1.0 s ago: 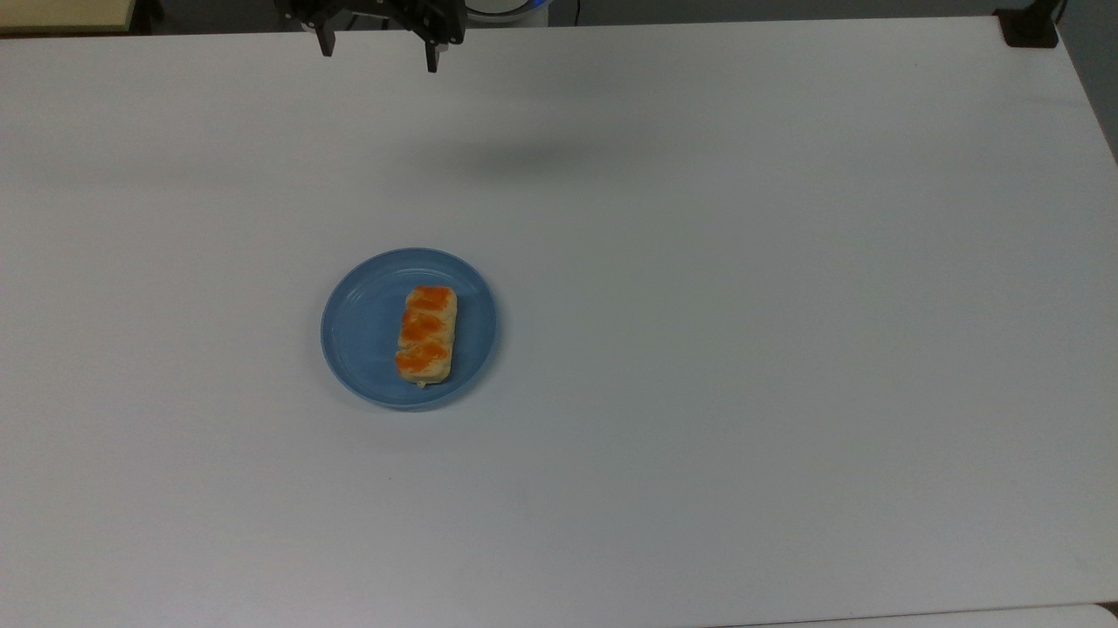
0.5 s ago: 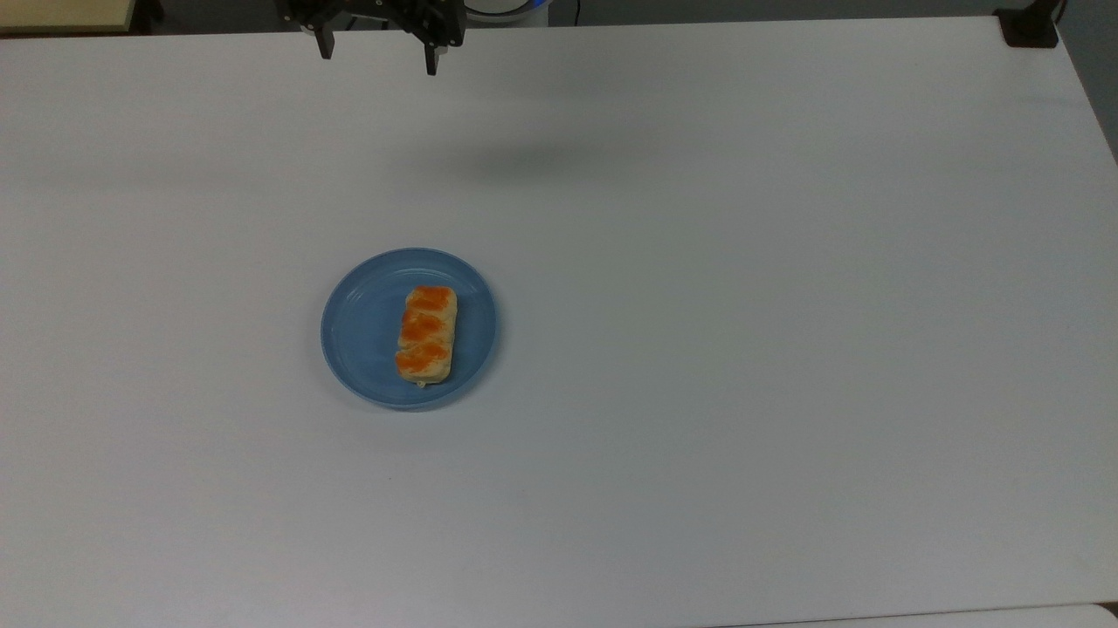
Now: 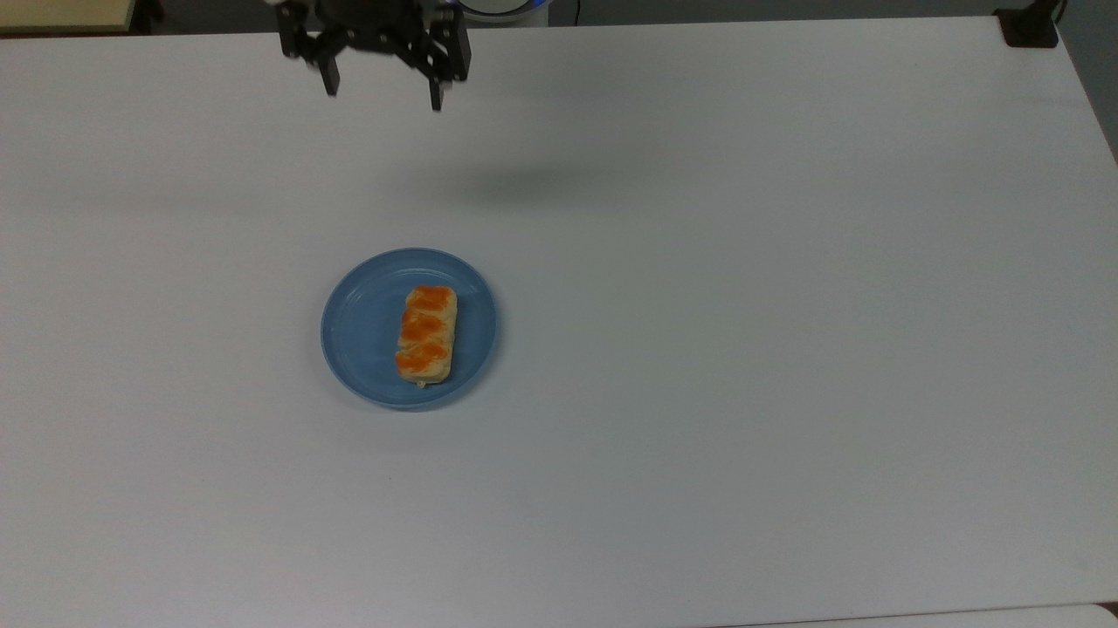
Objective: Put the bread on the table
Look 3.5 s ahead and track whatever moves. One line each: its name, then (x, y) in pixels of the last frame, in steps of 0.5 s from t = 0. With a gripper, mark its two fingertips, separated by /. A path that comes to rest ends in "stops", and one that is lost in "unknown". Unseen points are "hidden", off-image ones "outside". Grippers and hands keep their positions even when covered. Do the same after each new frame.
toasted bread loaf: (426, 335) (426, 335) (426, 335) (425, 338) (482, 324) (630, 297) (685, 289) (681, 288)
gripper: (341, 99)/(435, 111) (363, 264)/(448, 276) (393, 324)/(468, 335) (410, 334)/(448, 339) (425, 313)/(467, 318) (625, 287)/(666, 288) (666, 282)/(725, 283) (611, 230)/(693, 238)

